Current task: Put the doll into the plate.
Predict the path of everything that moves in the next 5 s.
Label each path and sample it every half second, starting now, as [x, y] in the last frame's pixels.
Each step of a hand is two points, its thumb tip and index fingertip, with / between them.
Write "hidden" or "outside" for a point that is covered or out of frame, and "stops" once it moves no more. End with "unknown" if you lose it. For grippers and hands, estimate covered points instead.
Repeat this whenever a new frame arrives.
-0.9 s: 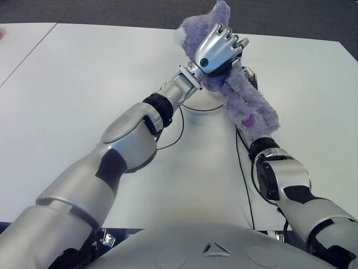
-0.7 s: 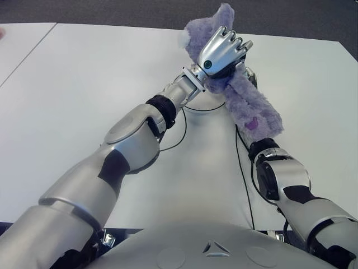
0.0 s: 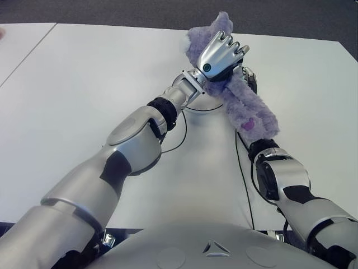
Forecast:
purple plush bunny doll: [227, 78] [222, 83] [218, 85] [217, 86] [217, 86] [216, 87] [214, 89] stops
left robot hand: [237, 70]/[246, 52] [237, 72]/[251, 46] [236, 77]/[258, 36] [236, 76]/[255, 31] [235, 75]/[252, 29] [225, 53]/[239, 0] [209, 31]/[209, 0] [204, 22]/[193, 0] [192, 15]/[172, 0] [183, 34]/[163, 0] [169, 62]/[145, 30]
right robot hand: [233, 86]/[237, 69] [232, 87]/[237, 69] [230, 88]/[235, 69] [229, 88]/[235, 69] [229, 88]/[235, 69] [227, 89]/[234, 69] stops

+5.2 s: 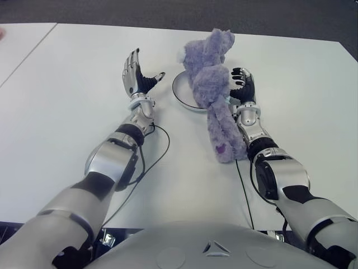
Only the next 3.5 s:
left robot hand: [164, 74]/[138, 49] [161, 72]/[134, 52] [162, 71]/[137, 55] [166, 72]/[145, 58] [169, 72]/[153, 61] [171, 75]/[155, 62] stops
right robot hand: [225, 89]/[233, 69] [226, 89]/[234, 70] [226, 88]/[237, 70] [227, 87]/[240, 69] [228, 86]/[244, 67] [232, 85]/[248, 66] [234, 85]/[251, 65] [234, 85]/[251, 65]

